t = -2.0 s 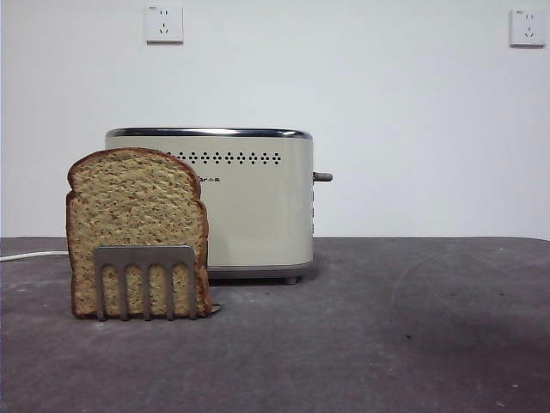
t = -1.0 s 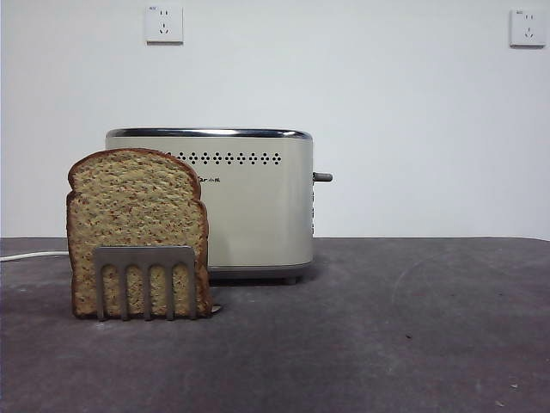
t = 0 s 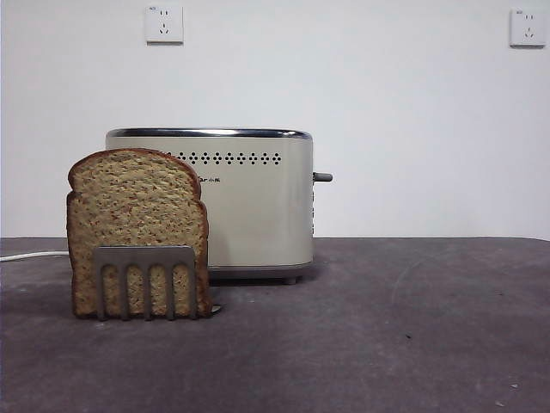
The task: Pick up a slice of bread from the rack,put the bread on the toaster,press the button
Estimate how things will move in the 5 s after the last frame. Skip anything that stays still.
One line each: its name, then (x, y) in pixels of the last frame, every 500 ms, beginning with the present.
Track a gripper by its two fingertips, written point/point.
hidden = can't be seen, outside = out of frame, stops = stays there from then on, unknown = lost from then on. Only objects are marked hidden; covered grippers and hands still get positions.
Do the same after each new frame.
slice of brown bread: (138, 234) (138, 234) (138, 234) (136, 235) (150, 141) (188, 16) (196, 60) (201, 98) (203, 143) stops
left gripper: outside outside (132, 200)/(149, 181) (139, 193)/(145, 184) (151, 93)/(154, 89) outside (194, 24)/(191, 22) (202, 71)/(199, 69) (224, 89)/(212, 85) (218, 32)/(196, 27) outside
right gripper: outside outside outside outside outside outside outside outside outside (427, 19)/(425, 16) (349, 115)/(349, 112)

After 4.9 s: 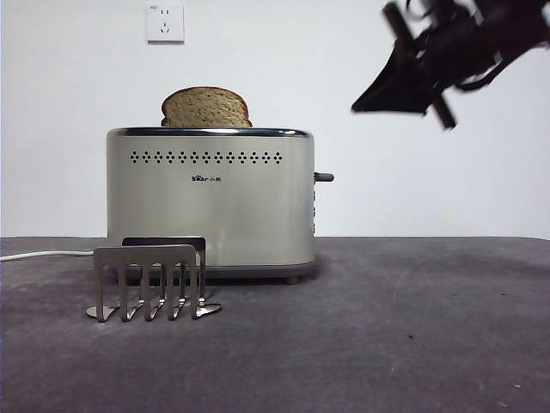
slice of brown bread: (205, 144) (205, 144) (205, 150) (205, 178) (205, 173) (204, 154) (202, 144) stops
grey toaster lever: (323, 177) (323, 177) (323, 184) (323, 212) (323, 205) (323, 185) (323, 177) stops
right gripper: (352, 110)/(352, 108) (324, 147)/(324, 145) (320, 176)/(320, 174) (321, 205)/(322, 202) (323, 198)/(324, 196) (334, 160)/(335, 157) (392, 3)/(390, 1) outside outside outside outside

